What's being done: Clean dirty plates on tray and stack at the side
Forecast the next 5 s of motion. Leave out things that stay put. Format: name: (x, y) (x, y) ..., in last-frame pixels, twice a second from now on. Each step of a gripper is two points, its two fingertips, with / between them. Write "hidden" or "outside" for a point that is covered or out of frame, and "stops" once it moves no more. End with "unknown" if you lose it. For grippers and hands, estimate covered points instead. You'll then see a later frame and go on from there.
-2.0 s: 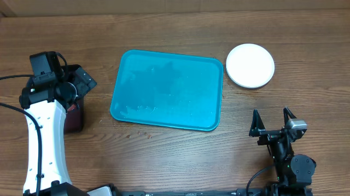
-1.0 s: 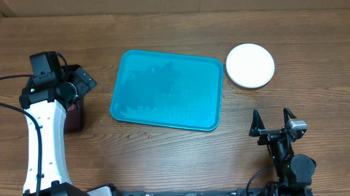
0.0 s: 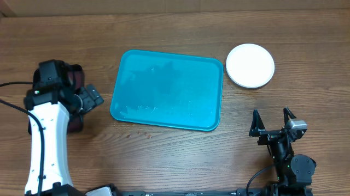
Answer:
robot's left gripper: (73, 117)/(97, 100) (98, 112)/(125, 108) (104, 125)/(131, 125) (103, 126)/(130, 126) (98, 114)/(127, 114) (96, 115)/(126, 115) stops

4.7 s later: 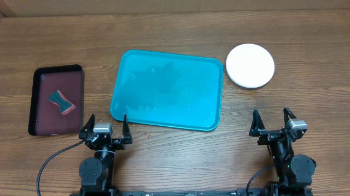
robot's right gripper: (256, 110)/(284, 108) (256, 110)/(284, 108) (258, 109)/(287, 109) (261, 109)/(291, 109) stops

